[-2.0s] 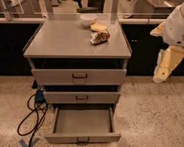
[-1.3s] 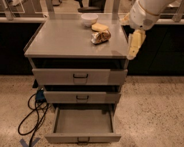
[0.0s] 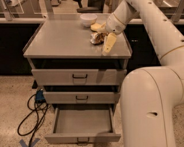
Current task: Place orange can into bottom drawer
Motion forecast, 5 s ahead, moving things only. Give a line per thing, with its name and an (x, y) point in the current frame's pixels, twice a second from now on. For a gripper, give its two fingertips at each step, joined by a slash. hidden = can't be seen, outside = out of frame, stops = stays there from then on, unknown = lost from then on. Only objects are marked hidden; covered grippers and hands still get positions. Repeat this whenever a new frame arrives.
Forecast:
robot gripper: (97, 30)/(105, 54) (98, 25)/(104, 50) (99, 15)/(103, 43) (101, 12)/(103, 41) (103, 8)/(104, 38) (104, 8)/(104, 38) (101, 13)/(100, 41) (98, 18)/(97, 44) (96, 22)/(97, 47) (94, 26)/(96, 50) (92, 28)/(94, 51)

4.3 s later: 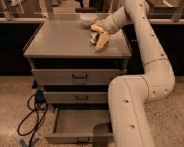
orange can: (100, 38) (99, 38) (99, 38) (99, 38) (100, 38) (102, 37) (104, 36) (116, 28) (120, 24) (120, 28) (124, 32)
robot gripper: (95, 24)/(97, 49) (92, 28)/(95, 51) (92, 28)/(94, 50) (92, 31)/(92, 45) (93, 32)/(92, 43) (94, 32)/(94, 42) (95, 32)/(96, 42) (107, 21)/(108, 34) (111, 18)/(112, 30) (111, 22)/(113, 35) (116, 24)/(118, 40)

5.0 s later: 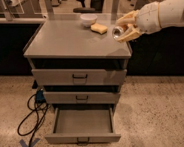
orange can: (124, 32) (118, 48) (112, 64) (109, 77) (111, 84) (103, 92) (97, 102) (96, 103) (96, 104) (93, 103) (93, 108)
robot gripper: (116, 24)/(118, 40) (110, 41)/(112, 58) (104, 57)/(107, 75) (100, 70)/(104, 89) (102, 77)/(106, 96) (96, 86)/(100, 102) (92, 96)/(95, 108) (92, 97)/(94, 106) (93, 98)/(94, 103) (90, 97)/(92, 103) (90, 102)/(91, 107)

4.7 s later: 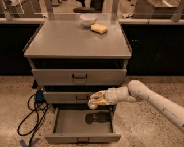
orange can: (93, 103) (93, 110) (92, 113) (93, 113) (97, 118) (97, 117) (98, 117) (99, 118) (100, 116) (100, 118) (98, 120)
robot gripper: (90, 97)/(92, 103) (89, 104)/(90, 110) (89, 106)/(90, 112) (90, 107)/(91, 112) (94, 113)/(95, 117) (95, 111)/(95, 116) (95, 112)/(95, 117) (96, 113)/(96, 119) (97, 112)/(97, 117) (98, 113)/(97, 119) (95, 115)/(95, 121)

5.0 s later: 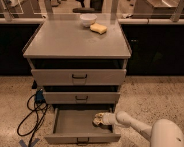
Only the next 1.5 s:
orange can: (98, 120) (98, 122) (97, 123) (97, 124)
robot gripper: (95, 115)/(95, 121) (96, 114)/(95, 122) (96, 113)/(95, 124) (97, 113)/(95, 125)

